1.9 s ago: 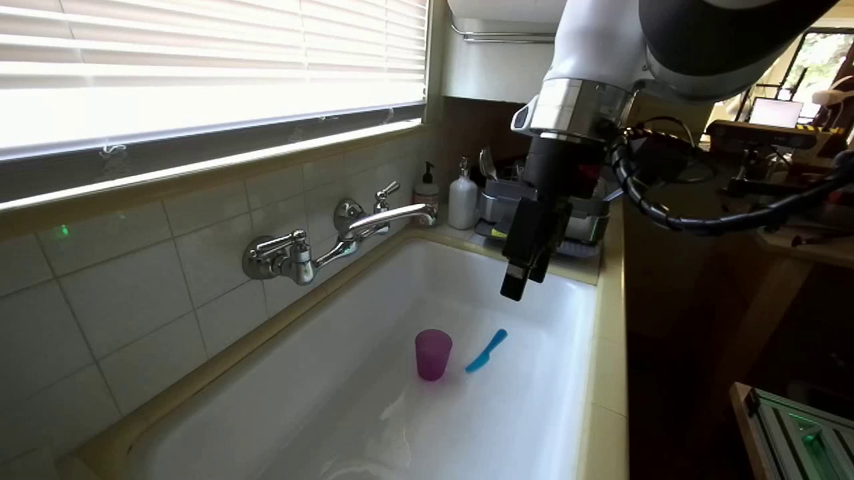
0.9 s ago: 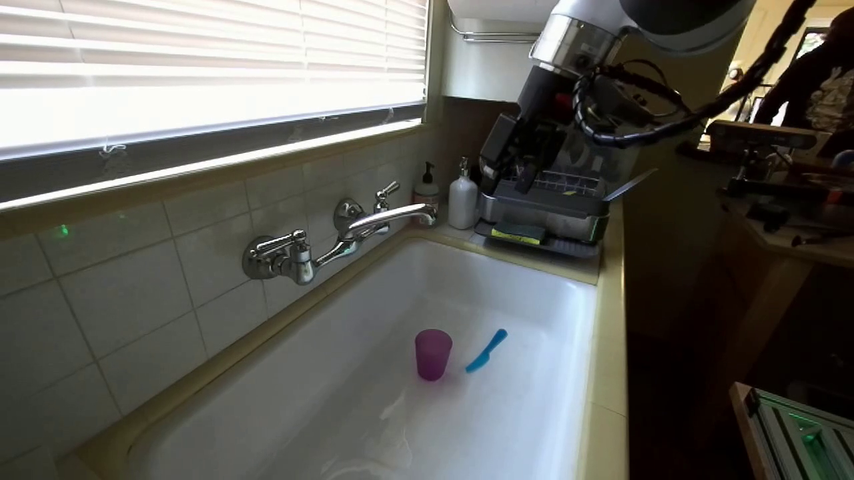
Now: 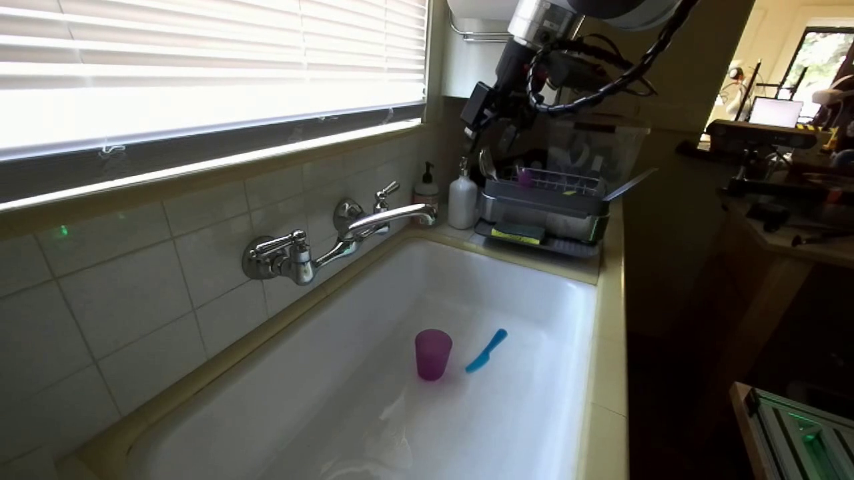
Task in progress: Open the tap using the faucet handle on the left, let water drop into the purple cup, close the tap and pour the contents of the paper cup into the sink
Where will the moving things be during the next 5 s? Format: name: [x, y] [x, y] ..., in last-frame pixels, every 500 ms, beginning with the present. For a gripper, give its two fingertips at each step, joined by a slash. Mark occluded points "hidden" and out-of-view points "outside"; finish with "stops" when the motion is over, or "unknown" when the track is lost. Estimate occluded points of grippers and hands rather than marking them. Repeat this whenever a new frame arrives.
gripper: [502, 150]/[469, 152] [498, 144]/[464, 144] [475, 140]/[443, 142] [449, 146]/[420, 152] [424, 155]/[398, 164] [414, 163]/[388, 172] [411, 169]/[386, 179] [414, 171]/[390, 181] [414, 170]/[390, 180] [411, 176]/[387, 186] [411, 177]/[387, 188]

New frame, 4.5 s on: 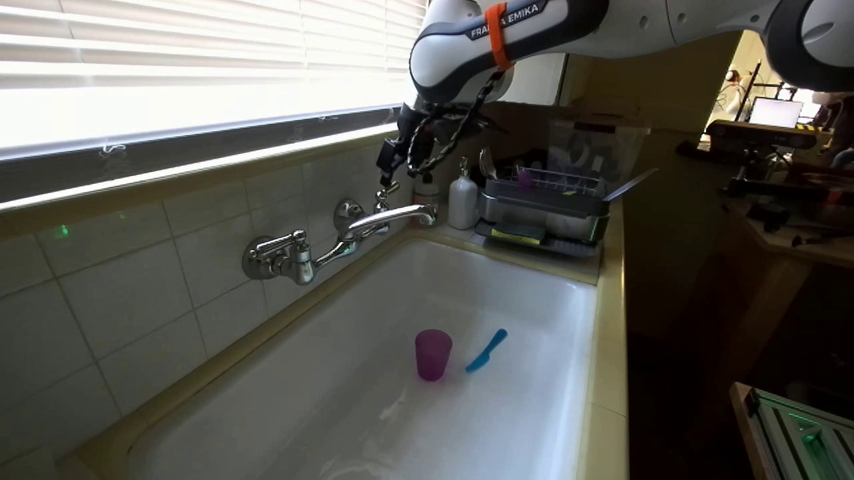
gripper: [411, 176]/[387, 186] [411, 178]/[387, 188] [414, 176]/[390, 189] [418, 177]/[394, 190] [418, 177]/[394, 190] [418, 177]/[395, 190] [421, 175]/[397, 187] [426, 163]/[402, 175] [433, 165]/[409, 177] [439, 174]/[415, 186] [434, 179]/[411, 192]

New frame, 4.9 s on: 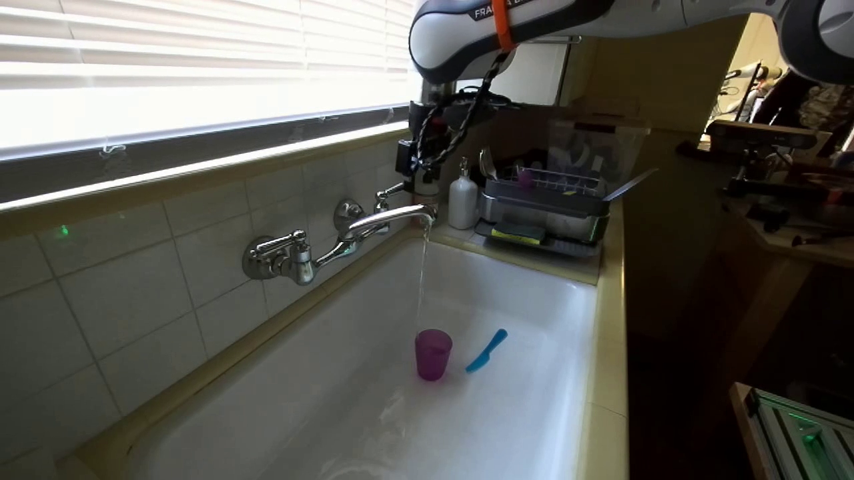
gripper: [435, 179]/[411, 191] [430, 182]/[405, 193] [429, 187]/[403, 195] [431, 188]/[405, 196] [455, 190]/[430, 197] [480, 211]/[455, 220] [488, 254]/[464, 267] [487, 250]/[463, 264] [480, 263]/[461, 280] [467, 284]/[453, 302] [460, 300]/[448, 319]

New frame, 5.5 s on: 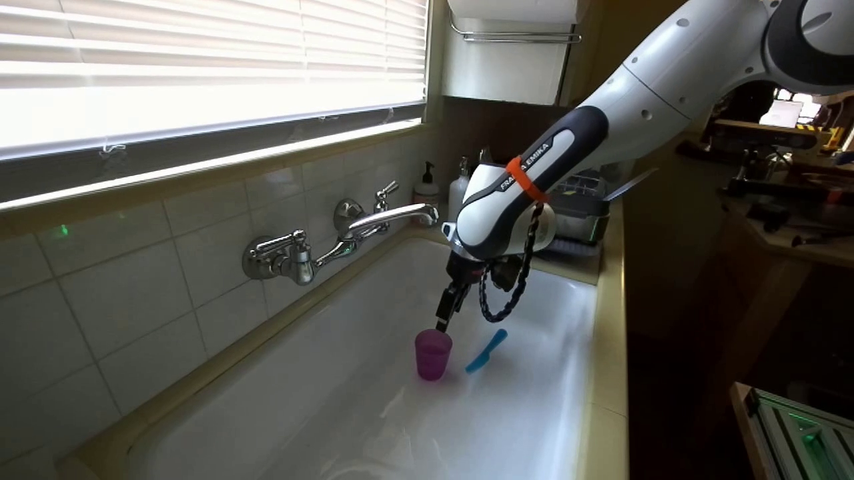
purple plastic cup: [432, 355] [432, 355] [432, 351] [431, 348] [432, 340] [433, 332] [447, 312] [461, 292] [473, 273] [477, 261] [481, 250]
gripper: [454, 311]/[442, 330] [445, 325]/[438, 337] [443, 324]/[434, 338] [437, 331]/[436, 333] [434, 325]/[433, 326] [438, 314]/[437, 315] [448, 295]/[448, 297] [465, 270]/[465, 272] [469, 258]/[469, 259] [471, 246]/[472, 248] [475, 234]/[475, 236]

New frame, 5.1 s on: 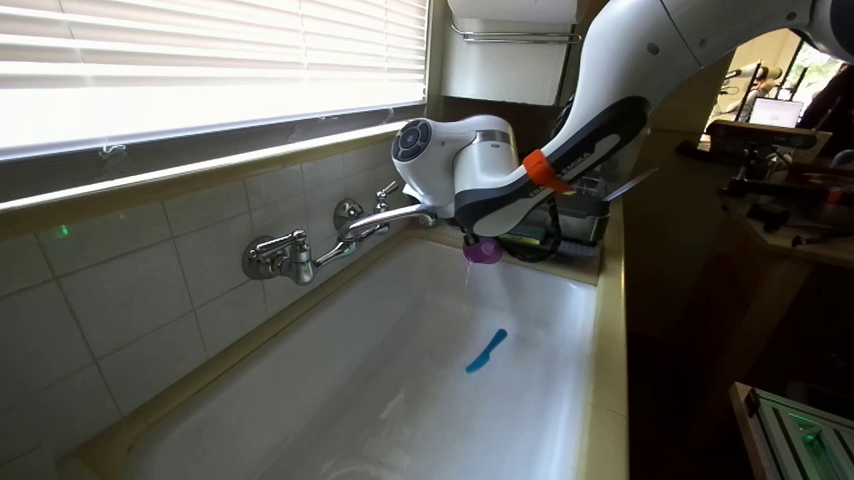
purple plastic cup: [482, 247] [484, 239] [486, 232] [488, 225] [491, 218] [492, 213] hidden hidden hidden hidden hidden
gripper: [475, 232]/[475, 233] [476, 223]/[477, 225] [478, 217]/[478, 218] [478, 210]/[479, 212] [480, 201]/[481, 202] [479, 192]/[480, 194] [479, 182]/[481, 184] [479, 173]/[480, 175] [477, 168]/[478, 169] [474, 162]/[475, 163] [471, 160]/[473, 161]

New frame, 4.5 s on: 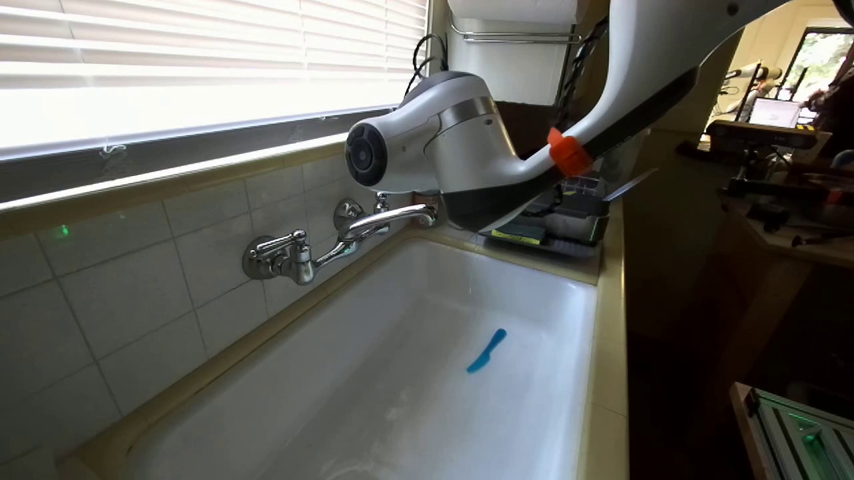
purple plastic cup: hidden hidden hidden [481, 197] [472, 207] [457, 231] [451, 252] [454, 267] [460, 281] [467, 295] [462, 310]
gripper: [474, 162]/[476, 164] [471, 160]/[473, 161] [470, 161]/[472, 162] [465, 177]/[467, 179] [461, 191]/[462, 193] [449, 212]/[450, 214] [446, 230]/[446, 232] [451, 248]/[451, 250] [468, 264]/[467, 265] [472, 278]/[472, 279] [468, 295]/[467, 296]

